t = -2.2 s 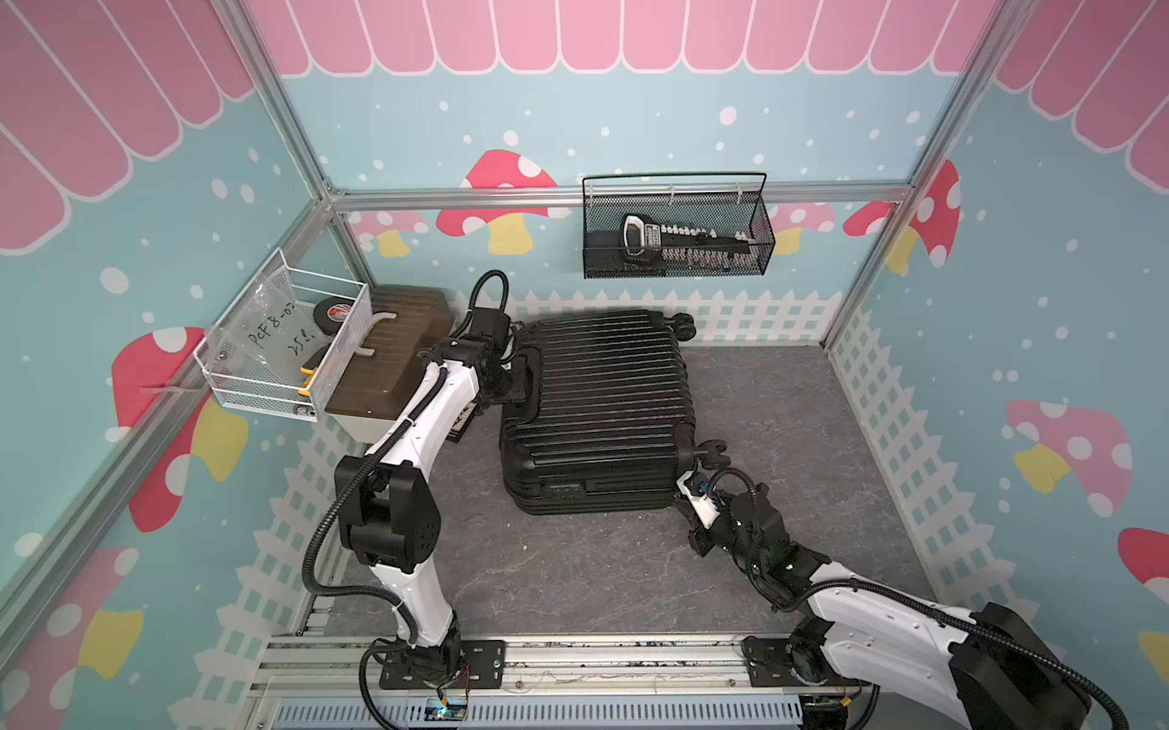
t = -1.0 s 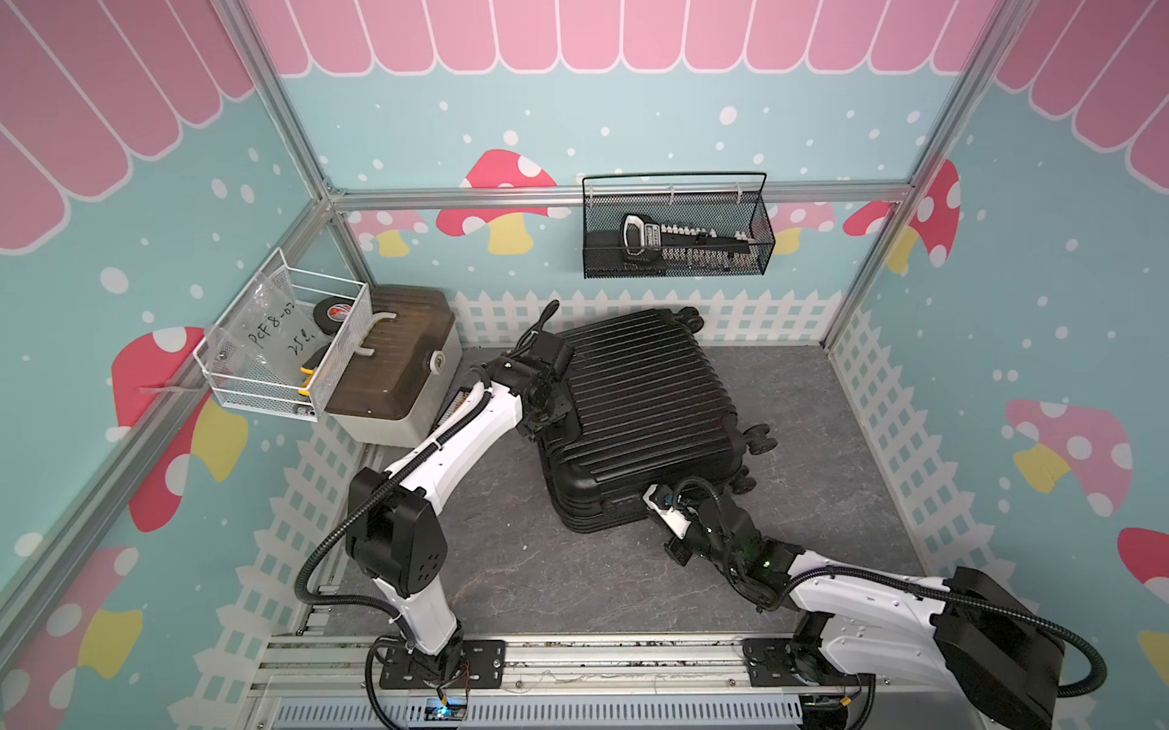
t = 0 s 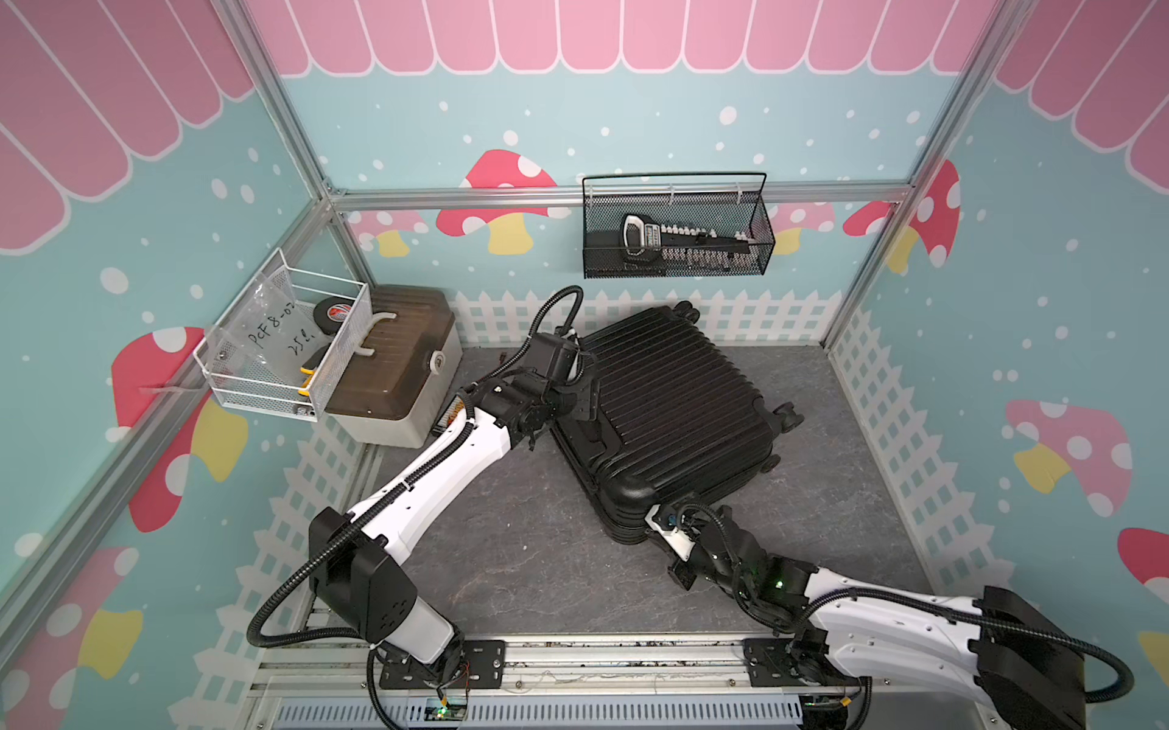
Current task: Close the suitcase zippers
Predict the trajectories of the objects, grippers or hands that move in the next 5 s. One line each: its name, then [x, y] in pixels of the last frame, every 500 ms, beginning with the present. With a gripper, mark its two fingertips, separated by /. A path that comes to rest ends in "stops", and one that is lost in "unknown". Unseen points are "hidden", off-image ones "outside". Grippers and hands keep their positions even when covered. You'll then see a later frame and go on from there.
black hard-shell suitcase: [665, 418] [671, 418] [671, 416] [654, 416] [637, 418] [632, 417] [628, 415] [616, 413] [627, 414] [643, 414] [644, 409]
robot's left gripper: [567, 392]/[599, 395] [592, 426]/[593, 460] [604, 430]/[596, 455] [598, 453]/[591, 474] [586, 454]/[579, 479] [588, 460]/[584, 472] [600, 453]/[597, 467] [602, 462]/[604, 477] [634, 465]/[639, 478] [673, 456]/[681, 467] [703, 435]/[713, 443]
robot's right gripper: [651, 536]/[651, 535] [668, 539]/[669, 538] [672, 537]/[673, 536] [691, 527]/[692, 526] [693, 527]/[694, 526] [691, 527]/[692, 526] [676, 533]/[677, 532] [673, 523]/[674, 522] [663, 515]/[664, 514] [646, 513]/[646, 512] [629, 527]/[629, 526]

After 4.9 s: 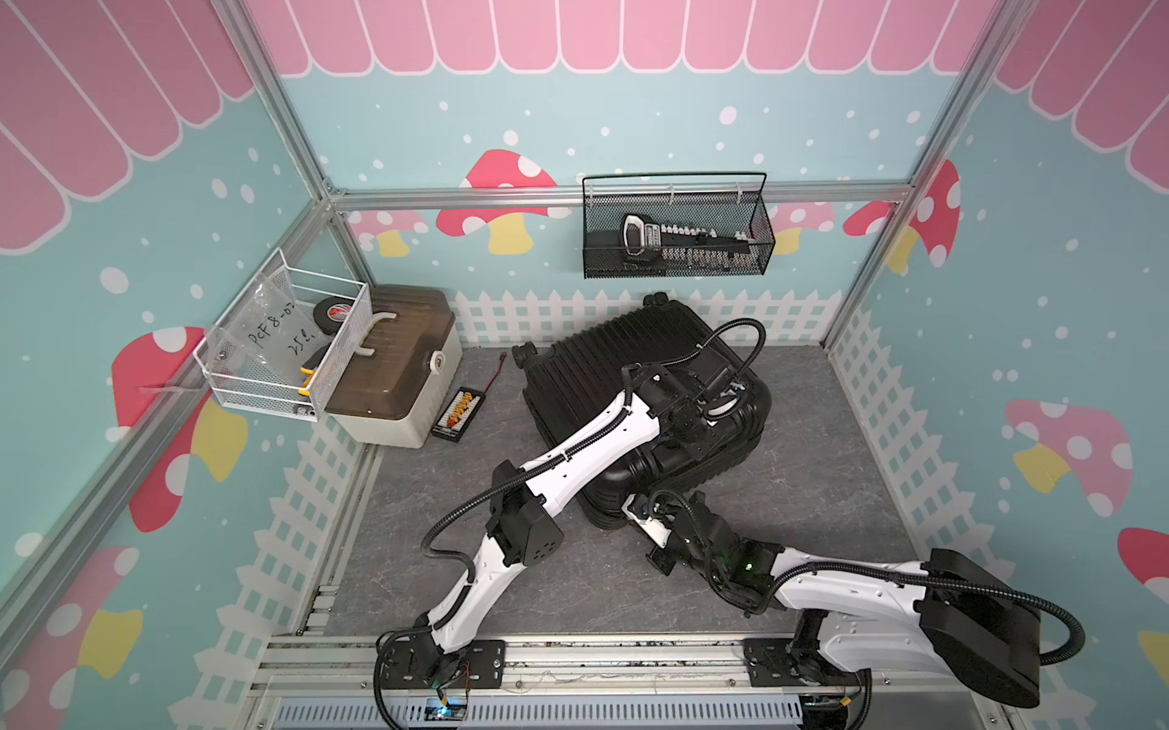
robot's left gripper: [700, 438]/[709, 446] [711, 423]/[721, 429] [702, 370]/[735, 389] [554, 340]/[574, 340] [536, 364]/[546, 363] [523, 395]/[532, 396] [544, 438]/[554, 439] [536, 465]/[560, 470] [565, 452]/[585, 482] [539, 456]/[555, 496] [550, 466]/[558, 502]
robot's right gripper: [631, 525]/[632, 524] [628, 527]/[629, 526] [660, 537]/[661, 536] [671, 536]/[672, 536] [671, 536]/[672, 536] [688, 520]/[689, 519] [717, 506]/[718, 506] [706, 500]/[707, 500] stops

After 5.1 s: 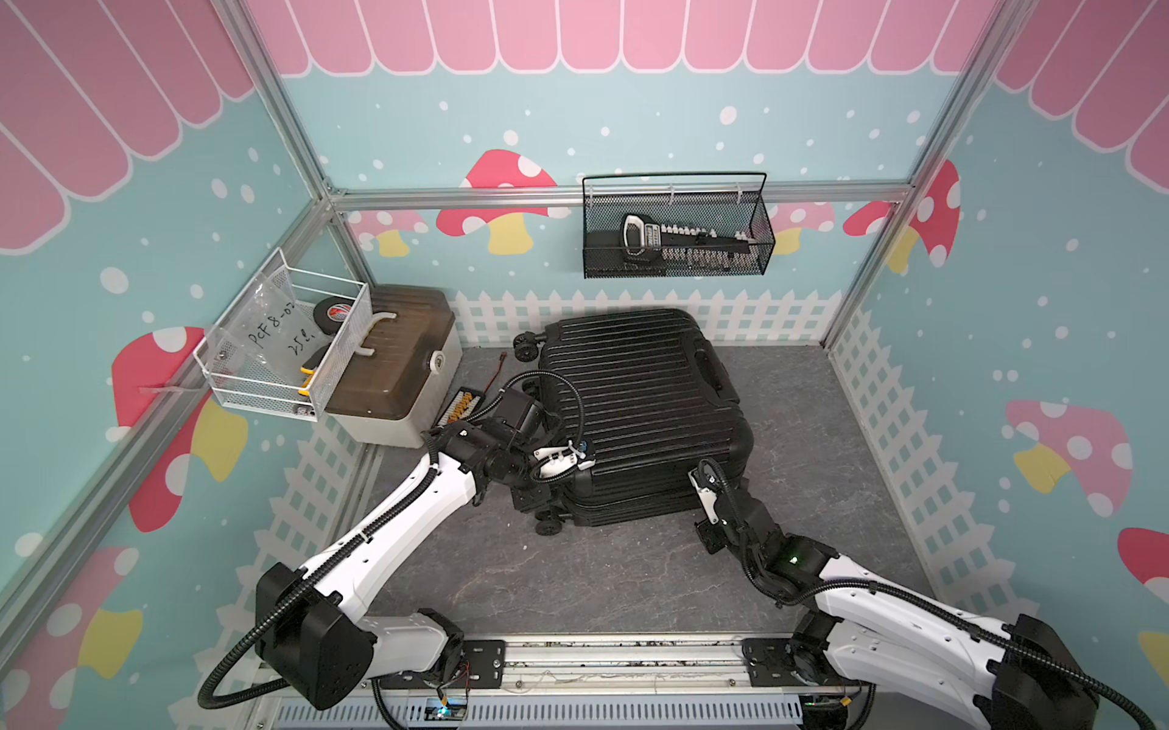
black hard-shell suitcase: [639, 416] [646, 419] [656, 412] [662, 407] [667, 405] [669, 403] [669, 403] [667, 403] [638, 405] [609, 409] [599, 409]
robot's left gripper: [551, 471]/[558, 500] [566, 486]/[574, 504] [609, 485]/[622, 500] [634, 489]/[648, 502] [599, 425]/[631, 452] [522, 385]/[552, 399] [532, 361]/[556, 375] [538, 368]/[551, 377] [512, 404]/[529, 411] [499, 455]/[518, 459] [523, 431]/[554, 455]
robot's right gripper: [701, 501]/[702, 500] [692, 509]/[693, 508] [667, 514]/[667, 513] [659, 522]/[659, 521] [677, 518]/[678, 517] [695, 512]/[696, 511] [696, 511]/[697, 511] [696, 511]/[697, 510] [704, 502]/[705, 501] [713, 490]/[714, 489] [701, 488]/[702, 488]

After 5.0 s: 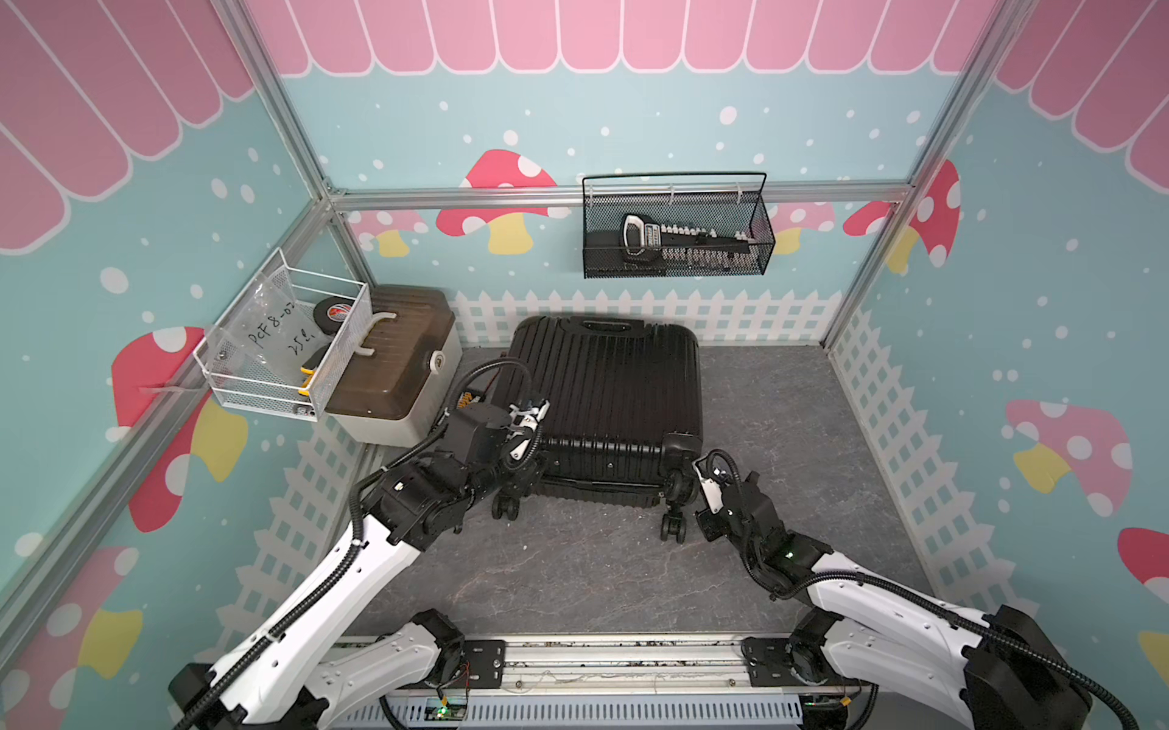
robot's left gripper: [514, 434]/[547, 455] [623, 418]/[634, 458] [649, 433]/[650, 473] [656, 428]/[660, 465] [662, 419]/[670, 456] [660, 419]/[671, 458] [507, 404]/[546, 418] [482, 462]/[518, 462] [496, 461]/[520, 462] [501, 469]/[520, 467] [516, 479]/[535, 475]
robot's right gripper: [701, 488]/[702, 488] [699, 491]/[700, 490] [699, 495]/[700, 495] [699, 500]/[700, 500] [689, 503]/[690, 503] [693, 504]/[694, 503] [693, 503]/[694, 503] [692, 502]/[694, 502] [692, 502]/[694, 502] [683, 508]/[684, 507] [691, 500]/[691, 500]

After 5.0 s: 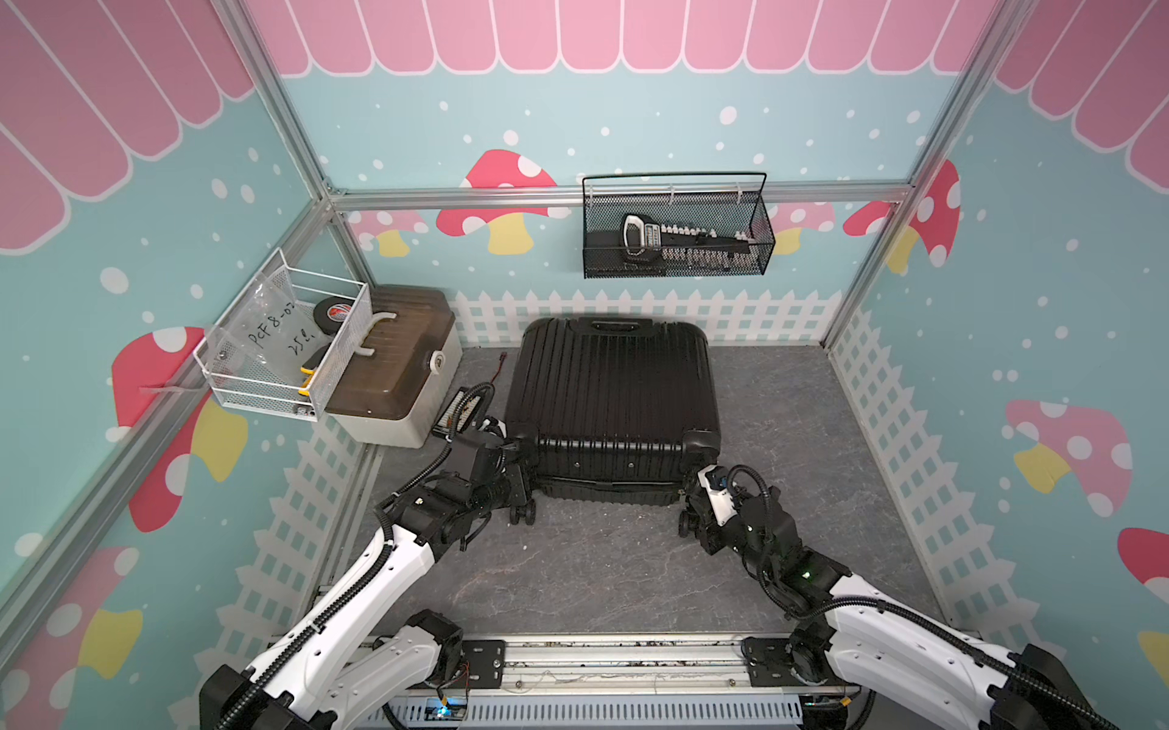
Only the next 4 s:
robot's left gripper: [516, 479]/[535, 475] [518, 479]/[537, 475] [538, 482]/[556, 480] [529, 493]/[561, 494] [467, 450]/[512, 446] [413, 457]/[455, 442] [442, 460]/[480, 455] [448, 448]/[485, 443] [443, 436]/[487, 429]
robot's right gripper: [691, 500]/[691, 500] [686, 502]/[687, 501] [702, 500]/[703, 499] [713, 499]/[718, 497] [752, 494]/[774, 496] [779, 476]/[805, 483] [787, 453]/[819, 460] [769, 444]/[802, 446] [760, 441]/[807, 444]

